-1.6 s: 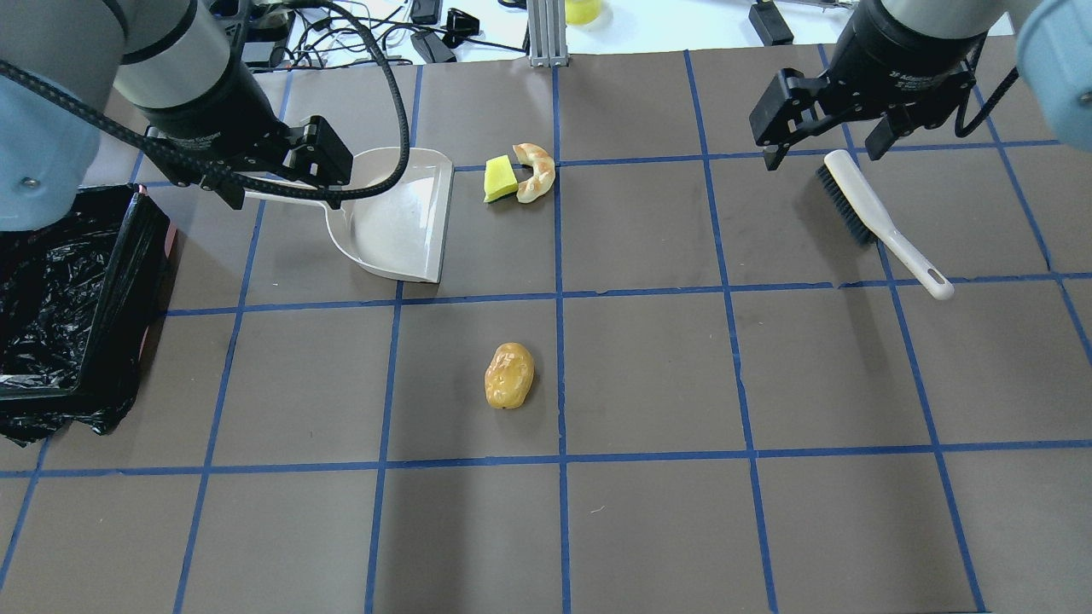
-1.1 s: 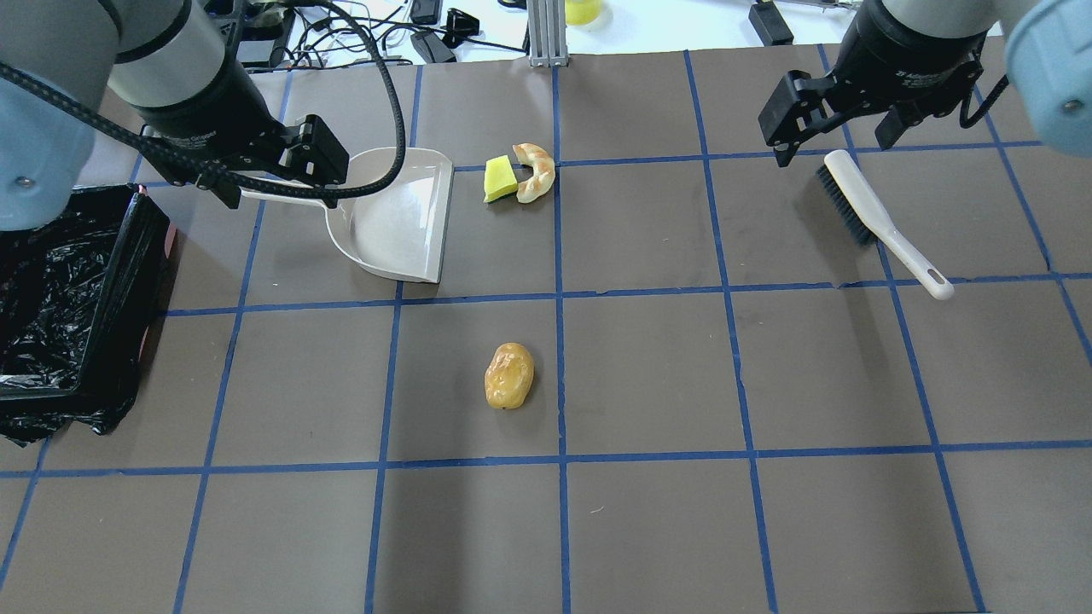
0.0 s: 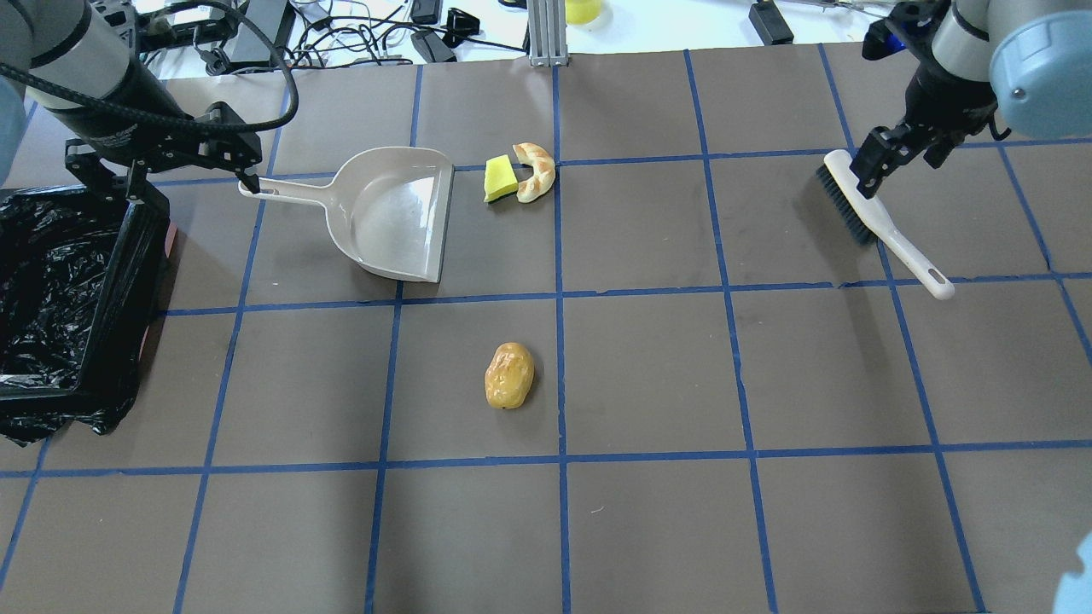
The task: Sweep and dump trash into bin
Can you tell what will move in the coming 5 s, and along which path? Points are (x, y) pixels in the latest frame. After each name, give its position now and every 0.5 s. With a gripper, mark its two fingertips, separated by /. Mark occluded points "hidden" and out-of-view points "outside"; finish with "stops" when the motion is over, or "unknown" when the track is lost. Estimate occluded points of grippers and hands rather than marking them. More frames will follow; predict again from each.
white hand brush with black bristles: (877, 217) (877, 217) (877, 217) (881, 215) (885, 213) (865, 202) (795, 190) (712, 177) (672, 170) (639, 163) (604, 166)
robot's left gripper: (173, 207)/(253, 181) (200, 204)/(257, 155) (229, 215)/(273, 164) (247, 204)/(284, 157) (263, 202)/(295, 157) (268, 207)/(297, 162) (270, 209)/(294, 167) (271, 201)/(281, 184) (271, 194)/(280, 177) (265, 188)/(271, 170) (252, 192)/(258, 175)
robot's right gripper: (878, 202)/(935, 175) (887, 257)/(933, 234) (890, 282)/(926, 265) (909, 278)/(929, 269) (924, 272)/(940, 265) (885, 261)/(903, 255) (807, 250)/(827, 245) (724, 242)/(743, 238) (663, 225)/(682, 222) (629, 224)/(647, 223) (607, 232)/(624, 231)

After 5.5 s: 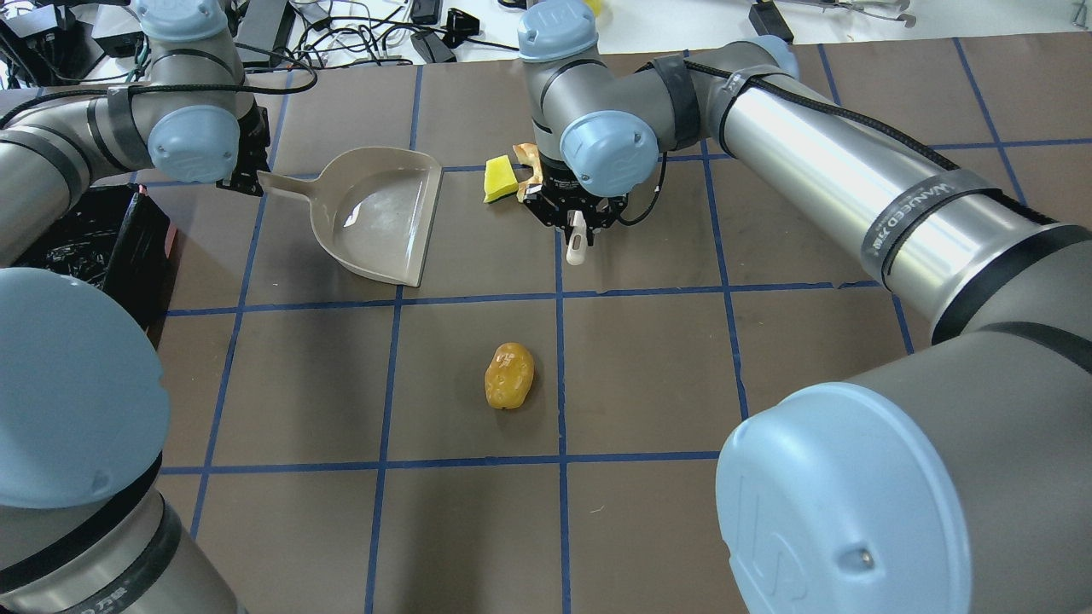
beige dustpan: (367, 210) (367, 208) (367, 208) (367, 208) (367, 208) (367, 208) (367, 208) (367, 208) (367, 212) (367, 225) (367, 241)
white hand brush with black bristles: (570, 174) (542, 179) (522, 186) (499, 193) (470, 203) (442, 216) (415, 229) (403, 226) (417, 227) (477, 256) (532, 287)
yellow sponge piece: (500, 179) (500, 179) (476, 179) (449, 179) (418, 179) hidden hidden hidden hidden hidden (355, 231)
curved croissant: (536, 172) hidden hidden hidden hidden hidden hidden hidden hidden hidden (386, 238)
robot's right gripper: (574, 239)/(592, 240) (534, 247)/(551, 248) (512, 254)/(529, 254) (484, 262)/(501, 262) (453, 271)/(470, 272) (425, 286)/(443, 287) (397, 293)/(414, 295) (375, 289)/(393, 291) (390, 276)/(409, 278) (454, 288)/(474, 289) (534, 366)/(556, 366)

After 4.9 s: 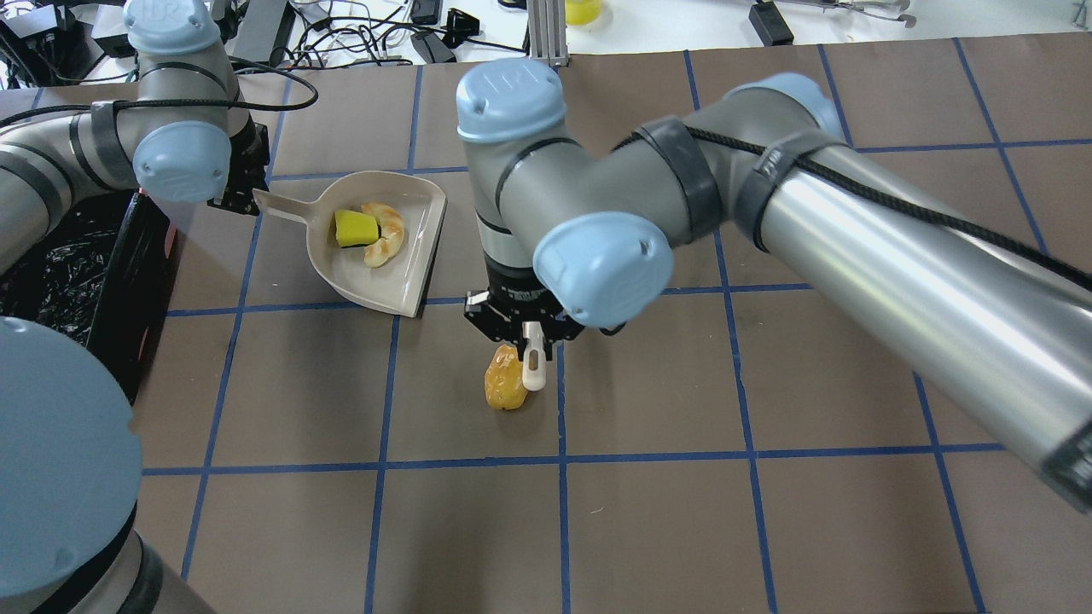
beige dustpan: (367, 237) (370, 270) (374, 304) (377, 337) (372, 327) (368, 316) stops
white hand brush with black bristles: (531, 281) (540, 327) (550, 373) (559, 419) (556, 429) (552, 440) (540, 440) (524, 431) (499, 412) (470, 393) (432, 365)
yellow sponge piece: (355, 227) (358, 261) (361, 295) (363, 329) (359, 320) (354, 311) (355, 307) (355, 306) (355, 305) (355, 305) hidden
curved croissant: (386, 234) (389, 266) (392, 299) (396, 332) (391, 323) (387, 313) (387, 309) (387, 308) (387, 307) hidden hidden
robot's left gripper: (254, 212)/(261, 195) (251, 253)/(260, 234) (247, 292)/(255, 273) (252, 325)/(260, 305) (244, 324)/(251, 304) (242, 315)/(247, 295) stops
robot's right gripper: (527, 355)/(549, 355) (561, 427)/(584, 427) (564, 453)/(587, 456) (552, 475)/(574, 477) (542, 493)/(564, 497) (527, 509)/(548, 514) (515, 509)/(536, 513) (502, 497)/(522, 501) (474, 478)/(493, 483) (437, 451)/(455, 456) (403, 427)/(421, 432)

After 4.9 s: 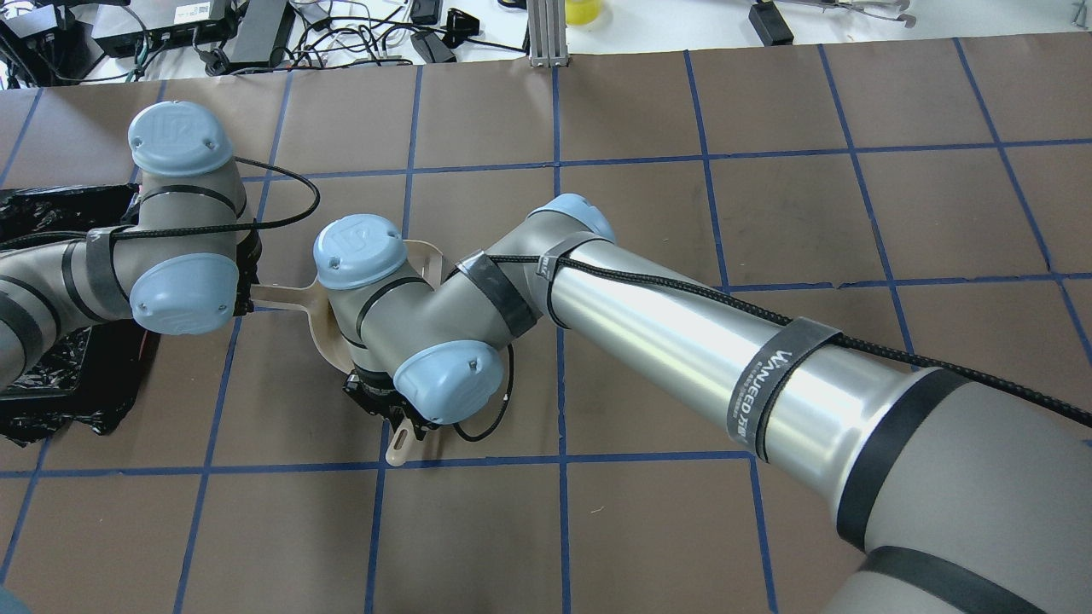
beige dustpan: (367, 309) (367, 306) (368, 302) (370, 300) (373, 296) (379, 285) (378, 229) (332, 201) (266, 205) (200, 220) (131, 246)
white hand brush with black bristles: (433, 367) (421, 356) (414, 349) (426, 345) (453, 326) (479, 306) (582, 266) (681, 236) (783, 199) (863, 179) (888, 198)
yellow sponge piece: hidden hidden hidden hidden (362, 283) (371, 272) (368, 221) (324, 195) (261, 196) (198, 208) (132, 229)
curved croissant: hidden hidden hidden hidden (391, 287) (402, 273) (402, 213) (359, 184) (296, 186) (232, 202) (165, 226)
golden-brown potato: hidden hidden hidden hidden (401, 331) (409, 320) (401, 262) (345, 238) (272, 245) (199, 263) (122, 287)
robot's left gripper: (247, 311)/(252, 290) (246, 307)/(250, 286) (247, 302)/(252, 281) (252, 299)/(256, 279) (251, 296)/(256, 275) (263, 280)/(267, 259) (270, 253)/(272, 232) (225, 231)/(227, 209) (159, 228)/(162, 205) (84, 232)/(91, 209) (3, 239)/(13, 216)
robot's right gripper: (406, 429)/(424, 434) (392, 418)/(410, 423) (385, 410)/(403, 415) (403, 408)/(421, 412) (434, 394)/(454, 396) (507, 360)/(527, 361) (590, 334)/(611, 332) (669, 322)/(690, 321) (780, 271)/(802, 269) (880, 241)/(901, 239) (903, 261)/(923, 260)

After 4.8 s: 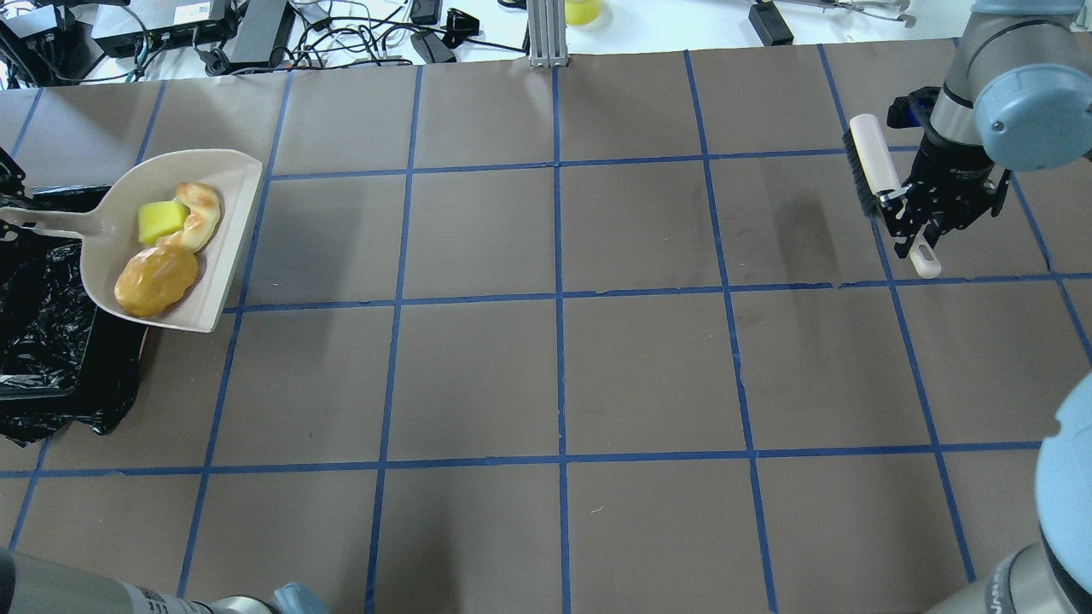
beige dustpan: (162, 235) (83, 262) (41, 271) (11, 275) (4, 264) (2, 248) hidden hidden hidden hidden hidden
white hand brush with black bristles: (887, 189) (890, 211) (891, 219) stops
yellow sponge piece: (162, 222) (86, 239) (42, 242) (8, 245) hidden hidden hidden hidden hidden hidden (9, 213)
curved croissant: (194, 217) (120, 240) (74, 247) (37, 251) (14, 247) (2, 242) (12, 255) (36, 280) (60, 305) (72, 317) (72, 317)
golden-brown potato: (157, 278) (70, 301) (28, 305) (0, 307) hidden (56, 353) (60, 350) (67, 344) (75, 339) stops
robot's left gripper: (37, 239)/(45, 216) outside outside outside outside outside outside outside outside outside outside
robot's right gripper: (902, 255)/(922, 253) (903, 272)/(922, 271) (903, 285)/(922, 284) (903, 285)/(923, 283) (905, 266)/(955, 260) (903, 255)/(973, 247) (932, 204)/(1012, 195) (924, 156)/(1016, 143) (786, 145)/(884, 131) (726, 149)/(822, 136) (715, 149)/(810, 141)

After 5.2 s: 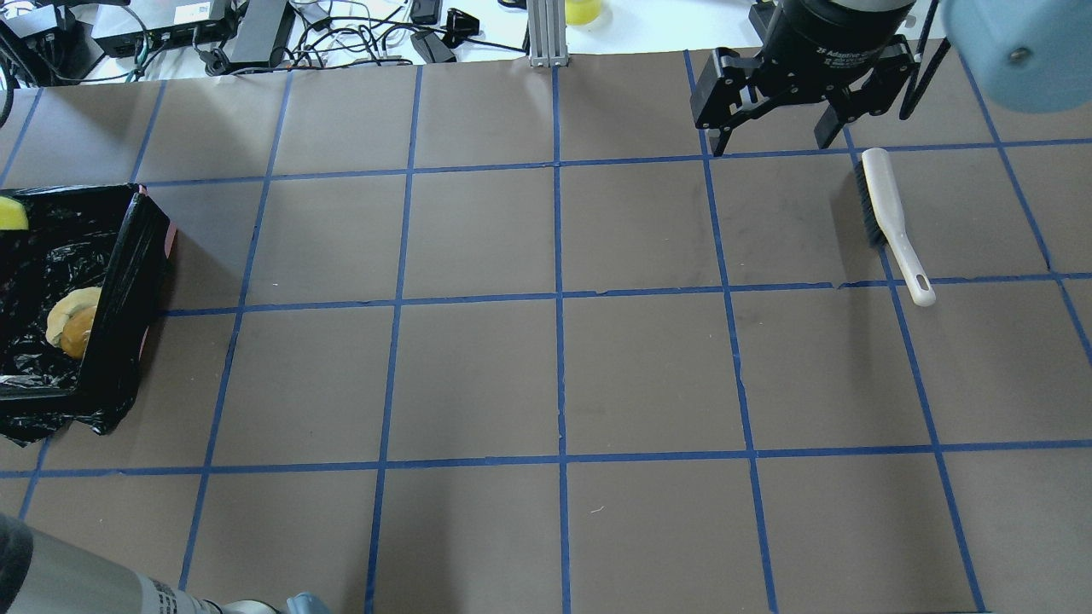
beige dustpan: hidden hidden (5, 167) (30, 180) (89, 207) (192, 212) (265, 211) (319, 208) (359, 201) (373, 199) (382, 194)
yellow sponge piece: (9, 213) (43, 239) (78, 264) (85, 269) hidden (85, 269) stops
robot's left gripper: outside outside outside outside outside/(1, 72) (53, 131)/(75, 113) (146, 152)/(161, 133) (209, 170)/(220, 151) (244, 179)/(252, 160) (267, 183)/(273, 165) (274, 187)/(279, 169)

